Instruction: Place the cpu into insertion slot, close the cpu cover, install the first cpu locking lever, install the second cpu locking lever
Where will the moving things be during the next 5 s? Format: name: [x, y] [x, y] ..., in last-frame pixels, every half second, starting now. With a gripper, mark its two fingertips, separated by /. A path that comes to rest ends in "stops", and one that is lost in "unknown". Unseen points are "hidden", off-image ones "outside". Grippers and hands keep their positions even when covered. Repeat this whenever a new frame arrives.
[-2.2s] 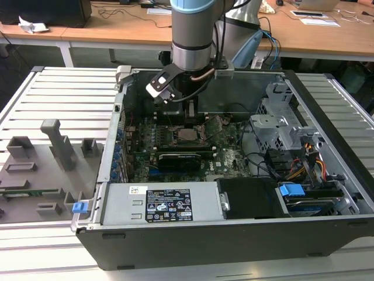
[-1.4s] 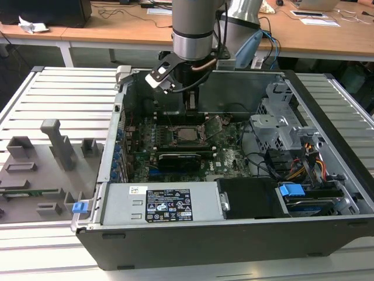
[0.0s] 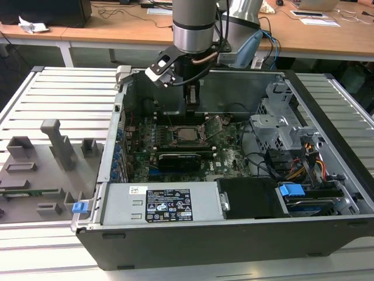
gripper: [190, 117]/[190, 117] [190, 117]/[190, 117] [190, 117]/[190, 117] [190, 116]/[190, 116] [190, 116]/[190, 116] [193, 116]/[193, 115] [198, 115]/[198, 115] [200, 115]/[200, 115] [202, 115]/[202, 115] stops

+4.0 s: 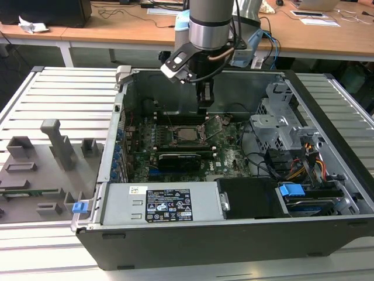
gripper: [202, 115]/[202, 115] [202, 114]/[202, 114] [203, 114]/[203, 114] [204, 114]/[204, 114] [204, 114]/[204, 114] [206, 114]/[206, 114] [208, 114]/[208, 114] [210, 114]/[210, 114] [212, 114]/[212, 114] [218, 114]/[218, 114] [222, 114]/[222, 114]

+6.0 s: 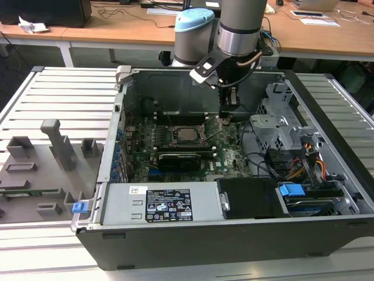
gripper: [223, 118]/[223, 118] [227, 118]/[227, 118] [229, 120]/[228, 119] [228, 122]/[228, 122] [227, 123]/[227, 123] [223, 123]/[223, 123] [222, 123]/[222, 123] [221, 123]/[221, 123] [220, 123]/[220, 123] stops

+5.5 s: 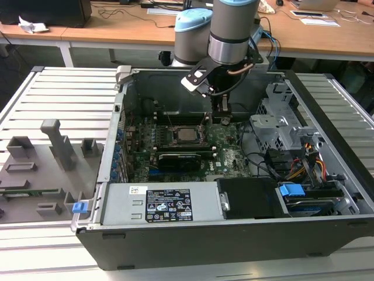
metal CPU socket cover: [205, 125] [204, 125] [204, 125] [203, 125] [201, 127] [197, 129] [194, 131] [191, 133] stops
gripper: [216, 123]/[216, 123] [215, 123]/[215, 123] [214, 123]/[214, 123] [212, 123]/[212, 123] [211, 123]/[211, 123] [210, 123]/[210, 123] [208, 123]/[208, 123] [207, 123]/[207, 123] [206, 123]/[206, 123] [198, 123]/[198, 123] [192, 124]/[192, 123]

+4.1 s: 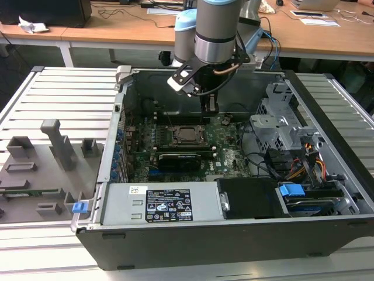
gripper: [205, 123]/[205, 123] [196, 123]/[196, 123] [191, 124]/[191, 124] [188, 124]/[188, 124] [187, 124]/[187, 124] [186, 124]/[186, 124] [186, 121]/[186, 121] stops

